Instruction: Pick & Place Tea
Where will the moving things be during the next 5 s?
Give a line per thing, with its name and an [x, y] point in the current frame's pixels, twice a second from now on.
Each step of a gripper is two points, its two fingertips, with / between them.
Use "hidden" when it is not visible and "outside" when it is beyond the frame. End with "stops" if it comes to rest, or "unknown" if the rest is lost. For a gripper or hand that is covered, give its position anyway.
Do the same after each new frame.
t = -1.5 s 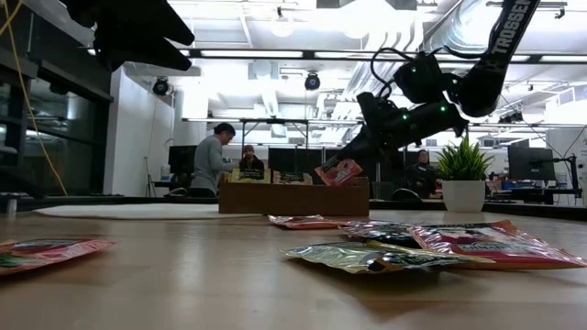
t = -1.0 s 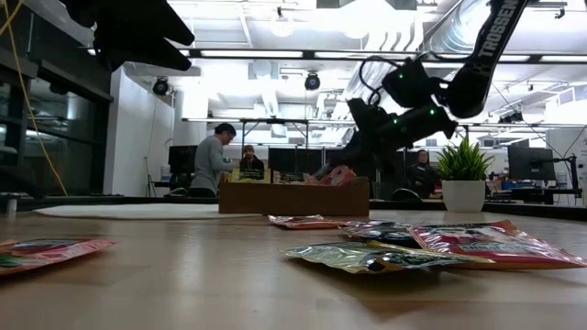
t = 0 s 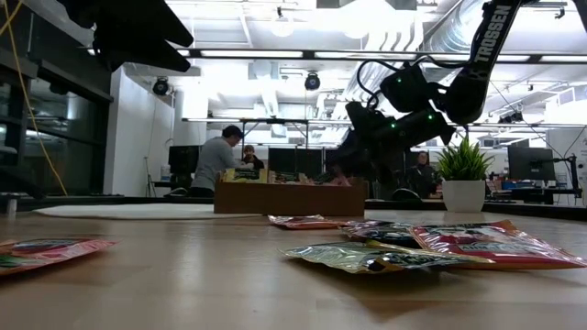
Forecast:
red peach tea packet: [39, 253] [39, 253] [39, 253] [39, 253] [39, 253] [39, 253] [39, 253] [40, 253] [39, 252] [62, 241] [114, 230]
robot's left gripper: [189, 67]/[192, 43] [188, 67]/[191, 43] [183, 69]/[183, 43] [94, 67]/[74, 19] outside outside outside outside outside outside outside
robot's right gripper: [324, 163]/[328, 170] [324, 137]/[329, 147] [329, 93]/[330, 98] [328, 64]/[328, 64] [252, 93]/[252, 93] [99, 123]/[99, 123] [73, 169]/[73, 169] [30, 195]/[30, 195] [35, 250]/[35, 250] [106, 261]/[106, 261] [174, 272]/[174, 272]

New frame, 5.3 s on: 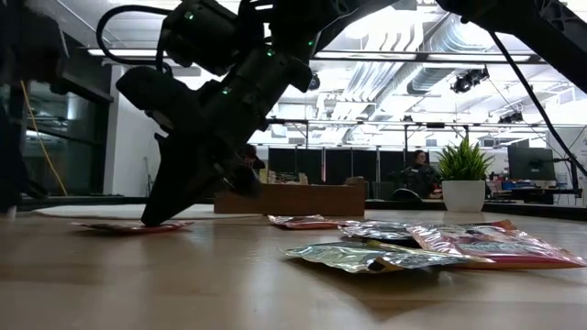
red peach tea packet: [132, 227] [132, 227] [133, 228] [133, 228] [134, 228] [135, 228] [135, 225] [140, 212] [155, 195] [167, 186] [179, 178]
robot's left gripper: [11, 206]/[17, 185] [60, 220]/[74, 217] [54, 232]/[70, 231] [69, 248]/[85, 236] [66, 250]/[80, 240] [70, 247]/[71, 247] [85, 232]/[85, 232] [123, 191]/[123, 191] [128, 166]/[128, 166] [143, 156]/[143, 156] [157, 147]/[157, 147]
robot's right gripper: [181, 265]/[181, 265] [178, 268]/[178, 268] [176, 273]/[176, 273] [176, 273]/[176, 273] [175, 273]/[175, 273] [174, 268]/[174, 268] [198, 214]/[198, 214] [220, 147]/[219, 149] [218, 122]/[216, 140] [191, 120]/[191, 141] [192, 139]/[192, 151]

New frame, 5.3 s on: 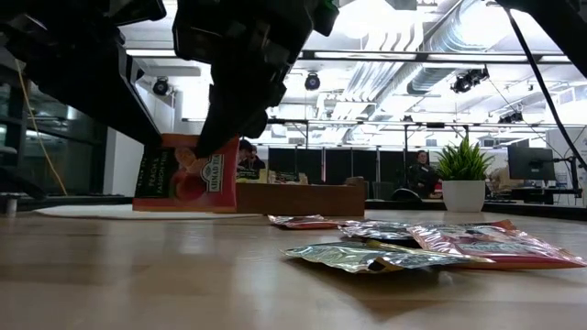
red peach tea packet: [186, 173] [184, 170] [197, 179] [238, 148] [271, 66] hidden hidden hidden hidden hidden hidden
robot's left gripper: [159, 145]/[159, 145] [161, 144]/[161, 144] [164, 117]/[162, 116] [162, 109]/[156, 105] [181, 84]/[181, 78] [257, 33]/[270, 19] outside outside outside outside outside
robot's right gripper: [203, 152]/[202, 153] [212, 162]/[212, 163] [216, 165]/[216, 165] [248, 133]/[248, 133] [283, 61]/[283, 61] outside outside outside outside outside outside

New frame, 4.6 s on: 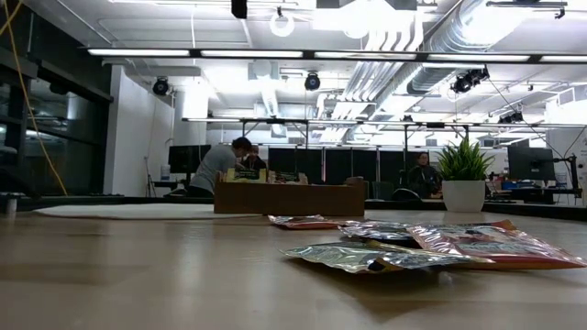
red peach tea packet: hidden hidden [332, 1] [334, 6] [338, 16] [336, 60] [330, 133] [331, 154] [333, 167] [334, 181] [334, 194]
robot's left gripper: outside outside outside outside outside [265, 60]/[270, 57] [223, 77]/[228, 64] [222, 79]/[227, 60] [224, 75]/[229, 55] stops
robot's right gripper: outside outside outside outside outside [338, 52]/[338, 52] [333, 120]/[333, 120] [333, 144]/[333, 144] [336, 160]/[336, 160] [340, 165]/[339, 166] [337, 154]/[336, 157]

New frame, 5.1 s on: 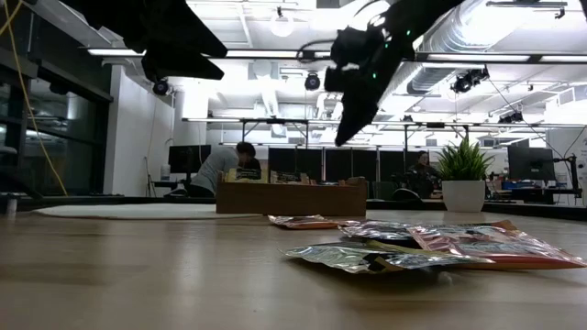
robot's left gripper: [224, 75]/[227, 55] [227, 99]/[231, 83] [255, 147]/[253, 133] [266, 179]/[260, 165] [264, 190]/[268, 176] [261, 193]/[271, 177] [261, 193]/[270, 177] [262, 204]/[265, 193] [264, 217]/[267, 206] [268, 214]/[274, 198] [266, 214]/[275, 199]
robot's right gripper: [335, 144]/[335, 147] [321, 107]/[321, 107] [317, 141]/[318, 141] [334, 164]/[334, 164] [333, 205]/[333, 205] [329, 203]/[329, 203] [330, 204]/[330, 204] [328, 211]/[328, 211] [325, 233]/[325, 233] stops

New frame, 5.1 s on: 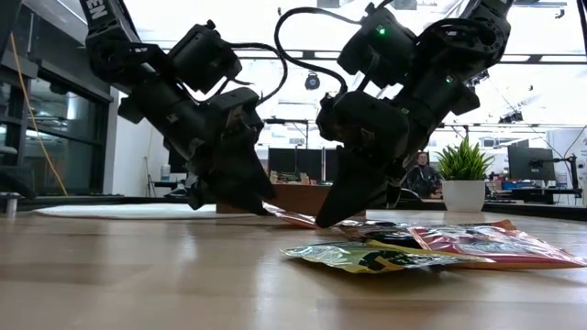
orange-red tea packet: [302, 217] [303, 214] [299, 215] [300, 181] [305, 146] [316, 110] [328, 75] [331, 63] [329, 69] [341, 88] [354, 111]
robot's left gripper: [265, 215]/[274, 201] [287, 214]/[290, 210] [283, 217]/[283, 217] [288, 189]/[288, 189] [300, 125]/[300, 125] [320, 72]/[320, 72] [326, 53]/[326, 53] [324, 53]/[324, 53] [323, 54]/[323, 54] [306, 73]/[306, 71] [261, 80]/[260, 75]
robot's right gripper: [327, 236]/[327, 236] [326, 235]/[326, 235] [326, 224]/[326, 224] [324, 143]/[325, 143] [326, 47]/[326, 63] [335, 2]/[334, 25] [342, 17]/[341, 38] [338, 47]/[339, 62] [340, 57]/[340, 57] [355, 76]/[355, 76] [360, 117]/[360, 117]

